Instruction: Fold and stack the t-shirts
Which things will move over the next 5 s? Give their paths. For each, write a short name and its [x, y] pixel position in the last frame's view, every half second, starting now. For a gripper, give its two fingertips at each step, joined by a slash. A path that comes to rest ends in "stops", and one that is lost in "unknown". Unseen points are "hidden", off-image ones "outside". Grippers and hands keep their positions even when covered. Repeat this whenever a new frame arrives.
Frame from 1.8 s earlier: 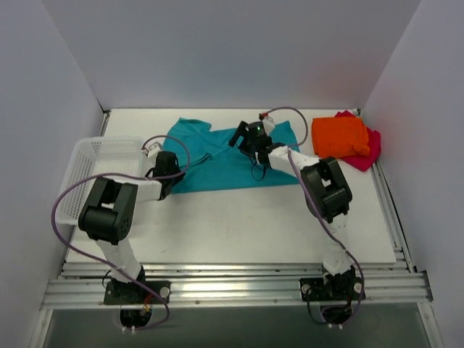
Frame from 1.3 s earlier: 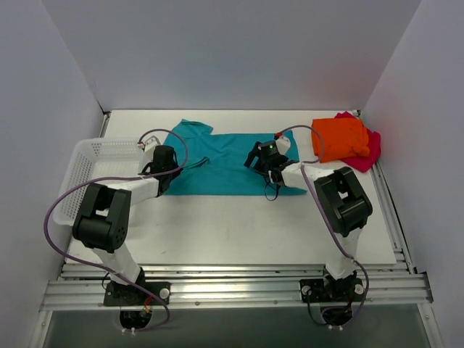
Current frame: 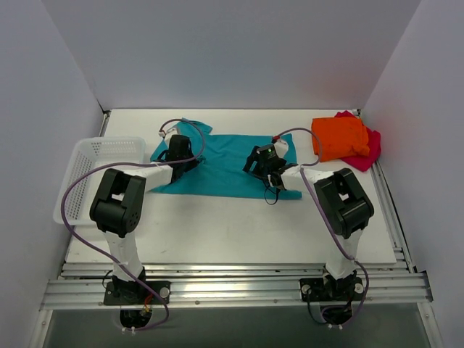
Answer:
teal t-shirt: [223, 162] [223, 162] [223, 162] [223, 162] [223, 162] [223, 162] [226, 160] [239, 168] [236, 186] stops
robot's left gripper: [195, 161]/[195, 161] [193, 159]/[193, 159] [189, 136]/[189, 136] [176, 136]/[176, 136] [180, 177]/[183, 175] [180, 179]/[181, 178] [181, 182]/[181, 182] [195, 191]/[195, 191] [187, 205]/[205, 197] [163, 158]/[177, 149] [175, 142]/[187, 135]
robot's right gripper: [247, 168]/[263, 176] [248, 167]/[263, 175] [249, 165]/[264, 173] [252, 166]/[267, 173] [262, 155]/[280, 165] [279, 185]/[285, 189] [289, 182]/[291, 183] [297, 196]/[299, 197] [300, 186]/[315, 198] [296, 177]/[312, 188] [296, 175]/[312, 186]

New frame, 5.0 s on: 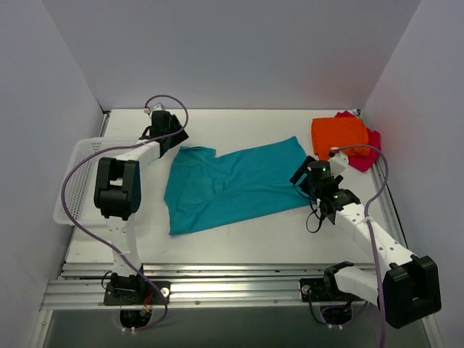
robot's left gripper: [175, 142]/[187, 134] [178, 149]/[190, 142] [183, 153]/[194, 145] [181, 151]/[192, 143] [182, 150]/[192, 143] [186, 146]/[187, 145] [186, 143]/[186, 143] [180, 131]/[180, 131] [183, 138]/[183, 138] stops
robot's right gripper: [296, 176]/[312, 186] [295, 176]/[311, 186] [295, 177]/[311, 187] [295, 177]/[311, 187] [297, 178]/[313, 188] [297, 179]/[312, 189] [298, 180]/[313, 190] [298, 180]/[313, 190] [278, 139]/[297, 151] [283, 133]/[300, 142] [289, 136]/[296, 140]

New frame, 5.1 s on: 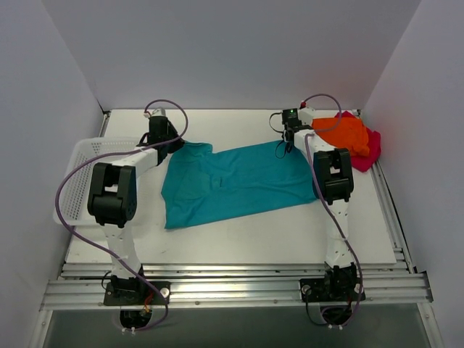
teal t-shirt: [235, 183] [235, 182] [236, 180] [236, 184] [240, 191] [240, 191] [242, 188] [243, 178] [233, 166] [220, 165] [209, 174]
robot's left gripper: [184, 141]/[184, 141] [184, 141]/[184, 141] [181, 131]/[181, 131] [180, 151]/[180, 151] [185, 187]/[191, 185] [167, 205]/[189, 195] [172, 200]/[185, 192] [184, 177]/[184, 177] [187, 139]/[187, 139] [200, 123]/[200, 123] [199, 118]/[202, 117]
robot's right gripper: [291, 138]/[293, 139] [292, 138]/[292, 138] [298, 131]/[298, 131] [303, 144]/[303, 144] [305, 166]/[309, 168] [295, 165]/[314, 179] [289, 163]/[305, 172] [304, 168]/[304, 168] [281, 181]/[281, 181] [246, 191]/[246, 191] [200, 214]/[223, 219]

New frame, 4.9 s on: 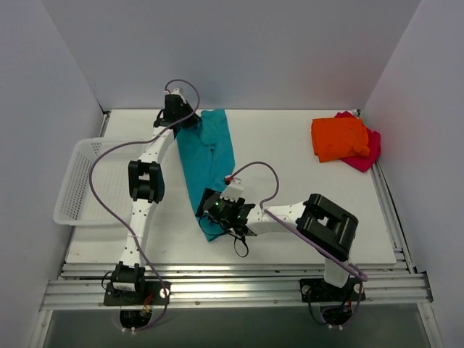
teal t-shirt: [209, 173] [214, 184] [214, 184] [215, 184] [215, 181] [217, 167] [212, 167] stops
robot's left gripper: [200, 119]/[201, 118] [193, 105]/[204, 101] [194, 138]/[205, 133] [208, 199]/[219, 196] [203, 171]/[212, 168] [201, 158]/[209, 154] [195, 147]/[205, 143] [188, 202]/[199, 198] [178, 228]/[188, 223] [176, 234]/[186, 229] [179, 232]/[189, 227]
robot's right gripper: [200, 209]/[222, 215] [207, 222]/[233, 224] [241, 194]/[266, 198] [250, 187]/[276, 190] [254, 182]/[280, 185] [261, 179]/[286, 184] [262, 182]/[286, 186] [239, 213]/[261, 213] [222, 224]/[241, 225] [216, 219]/[229, 221] [228, 223]/[228, 223]

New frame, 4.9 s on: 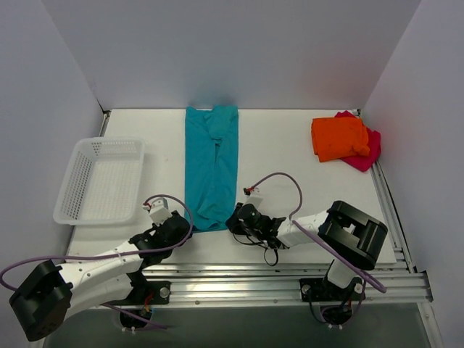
teal t-shirt: [211, 168] [211, 168] [210, 167] [211, 167] [213, 167] [215, 164] [216, 157] [217, 154] [216, 151] stops
robot's left gripper: [179, 232]/[189, 227] [178, 224]/[187, 219] [181, 226]/[191, 221] [189, 223]/[190, 222] [189, 220]/[189, 220] [193, 219]/[193, 219] [191, 189]/[192, 189] [196, 166]/[196, 166] [194, 146]/[195, 146] [179, 148]/[195, 138] [179, 187]/[196, 175]
robot's right gripper: [228, 223]/[228, 223] [225, 222]/[225, 222] [224, 220]/[224, 220] [226, 218]/[226, 218] [235, 222]/[235, 222] [241, 221]/[241, 221] [241, 189]/[241, 189] [238, 165]/[238, 165] [234, 147]/[234, 147] [232, 145]/[252, 151] [245, 169]/[266, 176]

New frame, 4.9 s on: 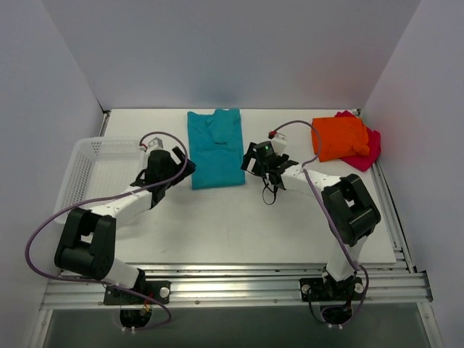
teal t-shirt: [216, 150] [216, 150] [216, 149] [216, 150] [213, 169] [205, 179] [204, 180] [203, 178] [195, 175] stops
robot's left gripper: [177, 176]/[194, 164] [182, 195]/[198, 182] [192, 185]/[205, 174] [199, 184]/[199, 184] [205, 194]/[205, 194] [181, 199]/[181, 199] [176, 186]/[176, 186] [171, 175]/[171, 175] [147, 153]/[162, 138] [144, 137]/[159, 123] [155, 147]/[169, 135]
robot's right gripper: [246, 165]/[267, 172] [231, 175]/[251, 180] [242, 177]/[244, 177] [243, 177]/[243, 177] [239, 197]/[239, 197] [239, 187]/[239, 187] [233, 168]/[233, 168] [231, 156]/[231, 156] [216, 123]/[238, 130] [223, 122]/[245, 129] [201, 136]/[219, 140]

